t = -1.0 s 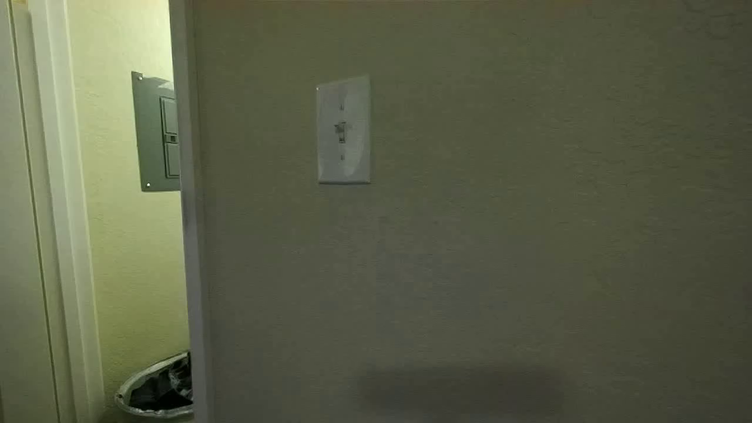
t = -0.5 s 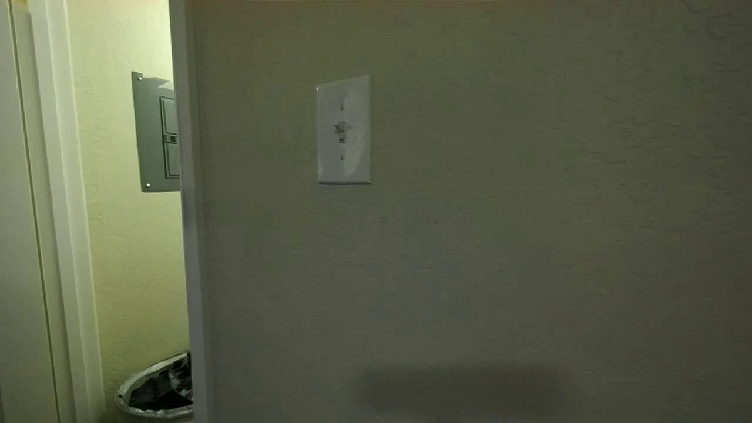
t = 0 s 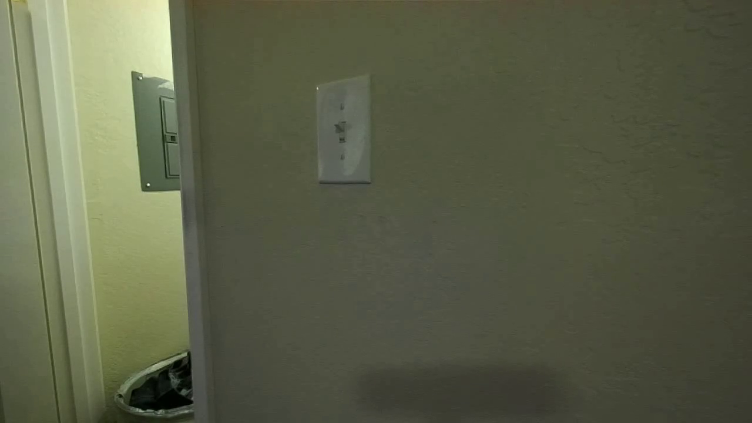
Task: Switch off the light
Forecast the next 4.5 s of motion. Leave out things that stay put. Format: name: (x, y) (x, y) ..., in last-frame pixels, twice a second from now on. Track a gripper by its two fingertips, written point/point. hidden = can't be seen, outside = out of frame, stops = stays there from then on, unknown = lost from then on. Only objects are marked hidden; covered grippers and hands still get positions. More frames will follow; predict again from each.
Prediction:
gripper: outside outside (122, 225)/(89, 215) (244, 182)/(206, 182) (301, 140)/(283, 142) (314, 115)/(313, 115) (323, 106)/(321, 106) (331, 116)/(328, 116) (334, 125)/(332, 126) (312, 171)/(310, 171)

